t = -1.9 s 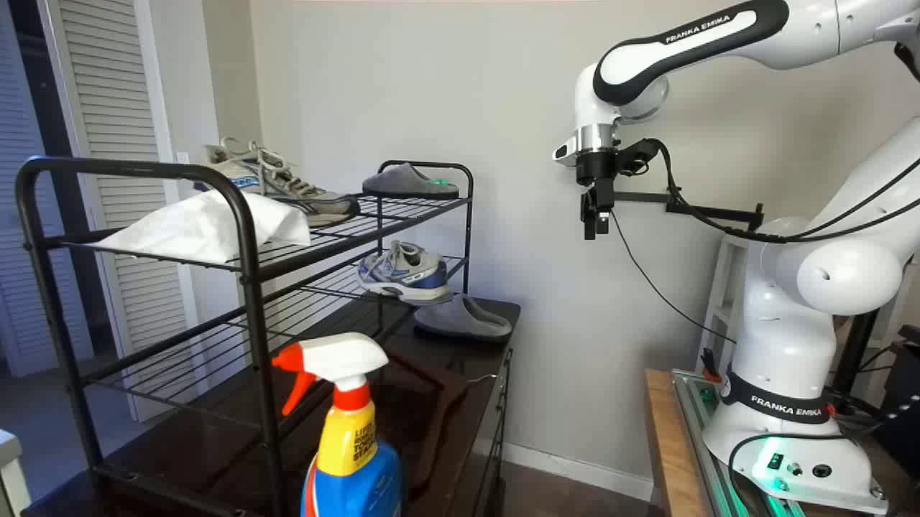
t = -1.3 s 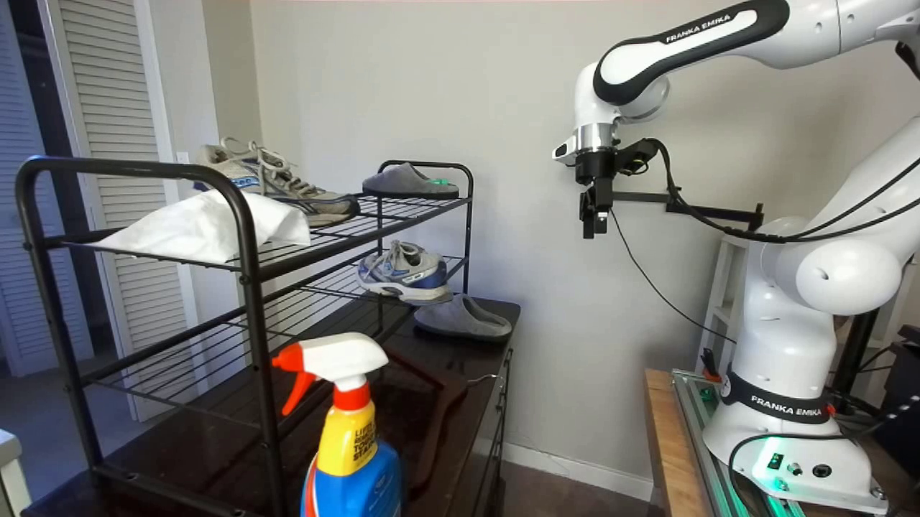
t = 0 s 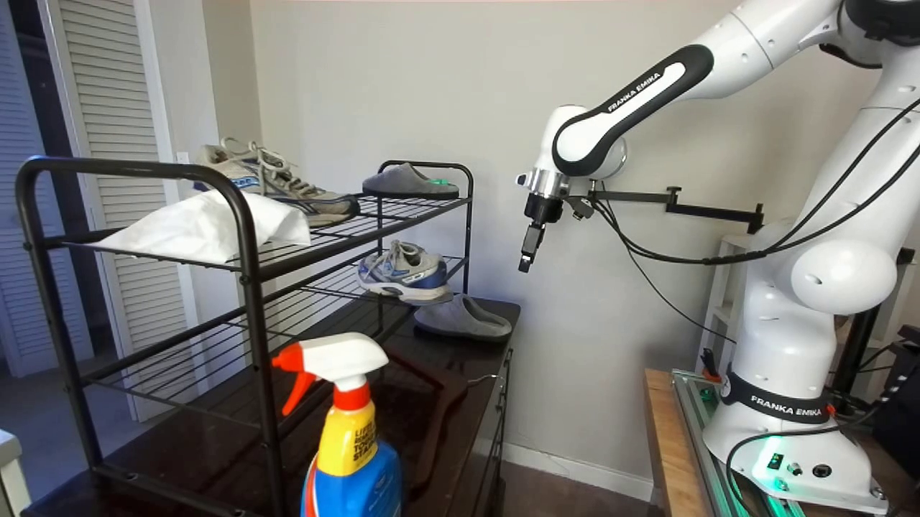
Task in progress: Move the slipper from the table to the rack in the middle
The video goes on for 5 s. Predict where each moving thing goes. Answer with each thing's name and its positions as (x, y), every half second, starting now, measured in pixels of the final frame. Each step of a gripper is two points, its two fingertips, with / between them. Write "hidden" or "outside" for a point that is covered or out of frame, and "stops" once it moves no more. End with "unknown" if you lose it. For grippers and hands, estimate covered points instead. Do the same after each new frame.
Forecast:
gray slipper: (463, 319) (463, 319) (463, 319) (463, 319) (463, 319) (463, 319) (463, 319) (464, 318) (484, 316) (515, 313) (540, 304)
gripper: (527, 264)/(522, 272) (518, 275)/(510, 282) (495, 284)/(484, 290) (499, 302)/(488, 308) (494, 303)/(487, 311) (482, 308)/(475, 313) (468, 312)/(462, 315) (464, 316)/(463, 317) (488, 318)/(487, 318) (524, 312)/(523, 313) (549, 303)/(548, 304)

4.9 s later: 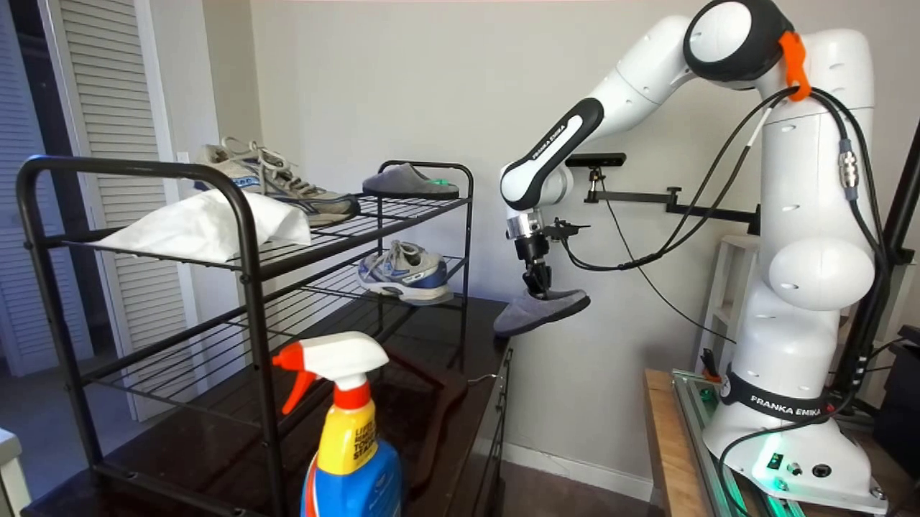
gray slipper: (538, 310) (546, 288) (532, 267) (507, 248) (498, 243) (490, 241) (471, 236) (465, 247) (451, 248) (441, 248) (435, 249)
gripper: (545, 308)/(544, 308) (552, 285)/(552, 285) (546, 262)/(546, 262) (516, 246)/(515, 246) (500, 239)/(499, 240) (496, 238)/(496, 238) (475, 231)/(475, 231) (469, 242)/(469, 242) (451, 235)/(450, 235) (447, 244)/(446, 244) (438, 243)/(438, 243)

